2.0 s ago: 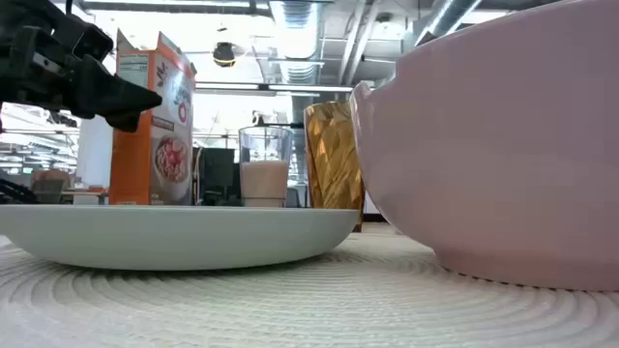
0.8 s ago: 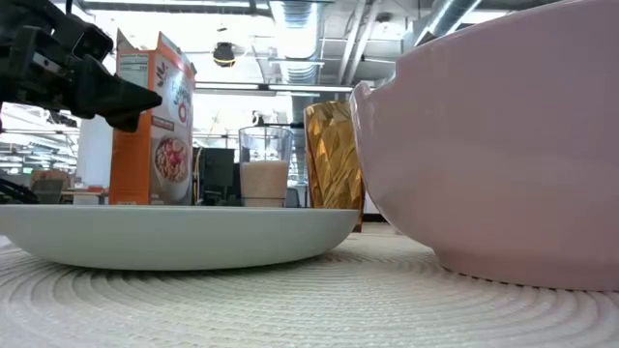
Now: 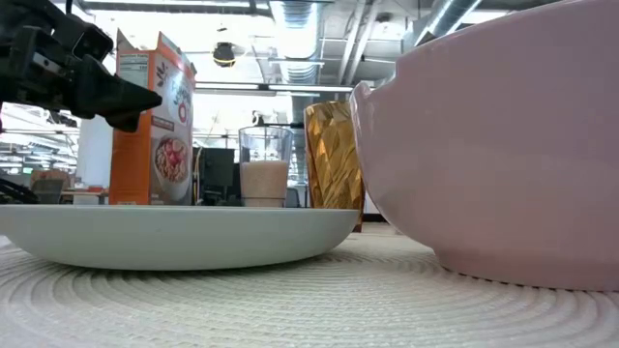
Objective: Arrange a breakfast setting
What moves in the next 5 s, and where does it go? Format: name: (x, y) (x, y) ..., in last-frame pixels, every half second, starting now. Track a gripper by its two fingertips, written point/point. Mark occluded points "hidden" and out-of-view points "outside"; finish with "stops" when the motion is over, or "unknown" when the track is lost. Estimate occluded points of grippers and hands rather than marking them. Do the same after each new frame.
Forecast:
robot's left gripper: (157, 101)/(155, 100) (157, 101)/(155, 100) (157, 101)/(155, 100) (159, 102)/(157, 101) (163, 110)/(161, 109) (162, 112)/(161, 111) (164, 114)/(162, 114) (164, 127)/(163, 126) (159, 163)/(157, 163) (156, 168)/(154, 168) (159, 158)/(158, 157)

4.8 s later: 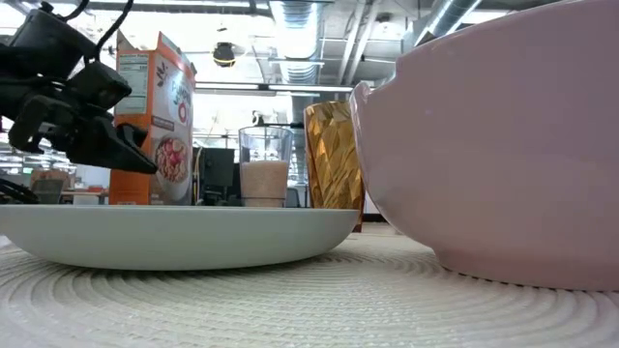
robot's left gripper: (154, 169)/(152, 169) (160, 131)/(159, 130) (154, 129)/(137, 118) (164, 137)/(143, 121) (161, 145)/(141, 129) (158, 157)/(133, 136) (153, 147)/(108, 115) (156, 136)/(118, 90) (159, 93)/(130, 39) (146, 71)/(128, 9) (131, 68)/(124, 22)

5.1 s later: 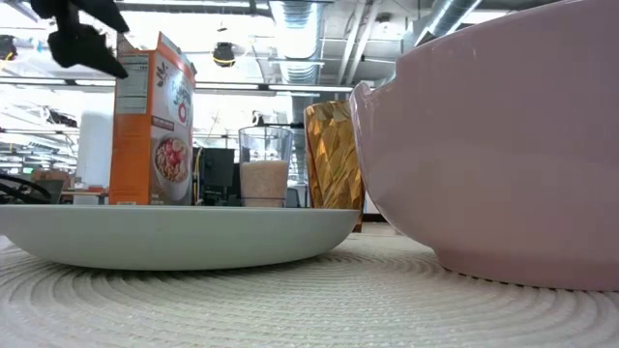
robot's left gripper: (127, 76)/(127, 37) (111, 96)/(128, 74) (111, 101)/(129, 82) (103, 102)/(131, 90) (108, 105)/(140, 102) (110, 110)/(147, 111) (120, 109)/(157, 109) (115, 130)/(153, 131) (120, 137)/(158, 135) (121, 129)/(158, 128) (128, 128)/(151, 128)

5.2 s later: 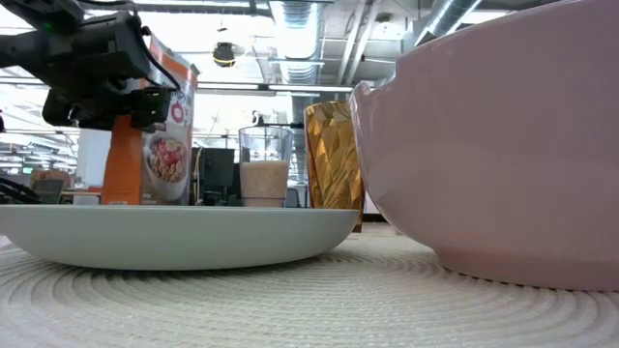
orange Pumpkin O's cereal box: (149, 133) (161, 127) (161, 123) (161, 120) (161, 120) (166, 106) (174, 70) (174, 28) (179, 5) (191, 0) (202, 0)
robot's left gripper: (131, 128)/(151, 128) (144, 112)/(161, 113) (140, 101)/(156, 100) (142, 102)/(154, 101) (142, 102)/(154, 102) (142, 93)/(151, 90) (145, 48)/(151, 43) (146, 7)/outside outside outside outside

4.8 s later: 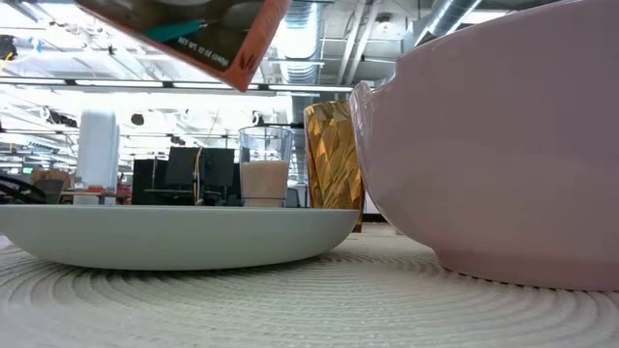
orange Pumpkin O's cereal box: (201, 0) (203, 0) (199, 0) (201, 14) (215, 27) (241, 25) (257, 45) (275, 37) (294, 20) (313, 3) (329, 0)

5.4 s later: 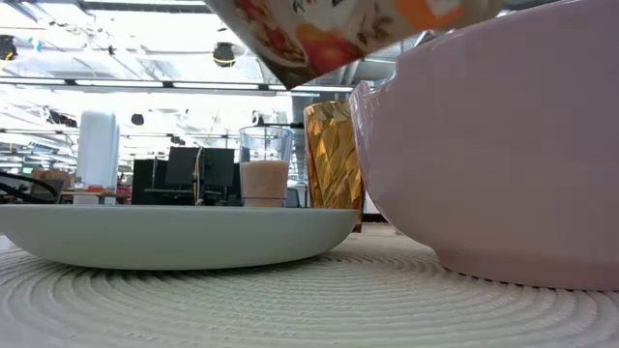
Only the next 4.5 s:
orange Pumpkin O's cereal box: (340, 0) (347, 0) (353, 0) (355, 0) (358, 0) (363, 0) (368, 0) stops

